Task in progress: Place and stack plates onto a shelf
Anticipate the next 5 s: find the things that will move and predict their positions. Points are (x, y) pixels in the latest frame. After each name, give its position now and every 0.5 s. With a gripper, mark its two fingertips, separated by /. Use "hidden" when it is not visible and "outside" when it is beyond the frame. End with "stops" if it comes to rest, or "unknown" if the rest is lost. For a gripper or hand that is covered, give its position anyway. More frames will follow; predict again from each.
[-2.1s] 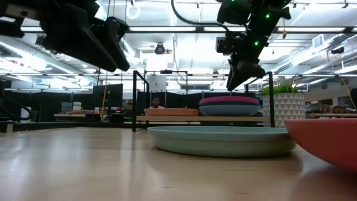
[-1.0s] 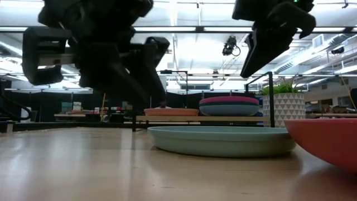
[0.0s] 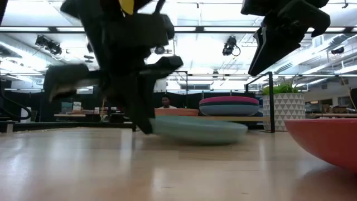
pale green plate: (199, 130) (187, 99) (174, 87) (167, 99) (169, 104) (169, 108) stops
peach plate: hidden hidden hidden hidden hidden hidden hidden hidden hidden (7, 100) (63, 80)
robot's left gripper: (153, 131)/(151, 132) (170, 75)/(169, 75) (179, 79)/(179, 79) (172, 97)/(172, 97) (173, 100)/(174, 101) (162, 87)/(158, 84) (55, 84)/(35, 70) outside outside outside (22, 75)/(20, 75)
robot's right gripper: (253, 74)/(251, 74) (253, 65)/(251, 63) (253, 64)/(251, 63) (250, 63)/(249, 61) (251, 63)/(249, 62) (250, 63)/(248, 61) (234, 61)/(233, 58) (206, 57)/(206, 54) (196, 58)/(196, 55) (195, 58)/(195, 56) (201, 62)/(200, 62)

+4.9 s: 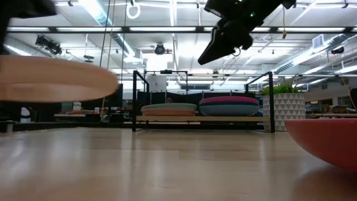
peach plate: (47, 79) (126, 81) (171, 86) (178, 88) (175, 93) (171, 102) (170, 106) stops
robot's left gripper: outside (97, 83)/(96, 83) (152, 86)/(151, 86) (166, 82)/(166, 82) (164, 88)/(163, 88) (167, 81)/(166, 82) (158, 76)/(151, 72) (143, 108)/(135, 108) (140, 106)/(131, 106) (128, 100)/(118, 100) (140, 95)/(132, 97)
robot's right gripper: (200, 62)/(199, 61) (215, 60)/(214, 60) (233, 65)/(232, 65) (238, 56)/(237, 56) (237, 55)/(236, 55) (237, 55)/(236, 55) (255, 66)/(251, 67) (334, 96)/(326, 99) (356, 122)/(344, 121) (354, 136)/(344, 134) (300, 131)/(300, 131)

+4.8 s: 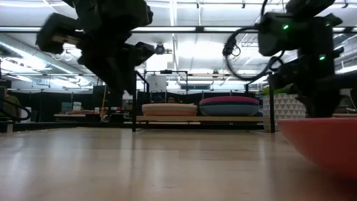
pale pink plate: hidden (270, 134) (255, 108) (245, 78) (246, 50) (237, 40) (219, 44) (185, 75) (178, 87) (171, 94) (170, 99)
robot's left gripper: (132, 96)/(123, 96) (156, 85)/(148, 88) (180, 58)/(163, 68) (197, 60)/(181, 79) (197, 58)/(188, 69) (194, 59)/(190, 64) (185, 60)/(182, 64) (169, 80)/(168, 83) (163, 89)/(162, 92) (162, 93)/(162, 97) (165, 89)/(164, 93)
robot's right gripper: (319, 132)/(319, 132) (275, 129)/(275, 129) (249, 112)/(249, 113) (233, 100)/(233, 101) (230, 87)/(230, 88) (229, 73)/(227, 77) (232, 30)/(231, 34) (237, 20)/(236, 24) (239, 23)/(239, 27) stops

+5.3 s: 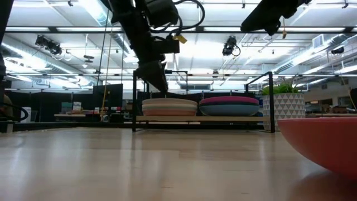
red deep plate: (354, 146) (354, 146) (354, 146) (354, 146) (353, 147) (353, 147) (353, 146) (355, 139) (347, 117) (324, 83) (296, 60)
robot's left gripper: (166, 90)/(165, 94) (172, 89)/(171, 92) (177, 87)/(173, 87) (160, 90)/(150, 89) (151, 93)/(140, 92) (148, 94)/(137, 92) (145, 93)/(134, 90) (145, 90)/(132, 88) (156, 88)/(145, 88) (186, 59)/(172, 68) (218, 44)/(206, 61)
robot's right gripper: (242, 26)/(241, 29) (246, 26)/(244, 30) (251, 42)/(247, 46) (328, 87)/(318, 93) outside/(355, 123) outside/(356, 122) outside outside (332, 125)/(332, 125) (277, 87)/(277, 87) (272, 86)/(272, 87)

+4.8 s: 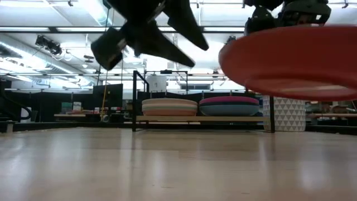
red deep plate: (310, 63) (294, 48) (286, 43) (277, 40) (267, 37) (239, 63) (229, 72) (225, 74) (223, 80) (226, 86) (225, 90)
robot's left gripper: (206, 49)/(194, 64) (226, 44)/(214, 62) (227, 48)/(216, 64) (222, 55)/(219, 58) (215, 62)/(213, 66) (207, 72)/(206, 75) (206, 78)/(205, 80) (206, 82)/(205, 84) (201, 86)/(199, 88) (206, 91)/(205, 93) (207, 89)/(205, 94)
robot's right gripper: (276, 87)/(276, 88) (266, 84)/(266, 84) (256, 77)/(255, 77) (246, 68)/(245, 71) (247, 33)/(246, 38) (265, 11)/(263, 17) outside outside stops

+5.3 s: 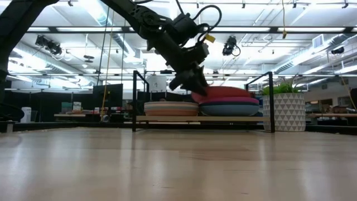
red deep plate: (223, 95) (228, 99) stops
robot's left gripper: (207, 91)/(205, 95) (217, 79)/(217, 82) (201, 62)/(198, 61) (151, 66)/(149, 64) (139, 44)/(138, 43) (124, 48)/(123, 47) (109, 46)/(109, 46) (101, 45)/(101, 45) stops
robot's right gripper: outside outside outside (265, 12)/(263, 15) (263, 31)/(263, 31) (270, 55)/(270, 56) stops

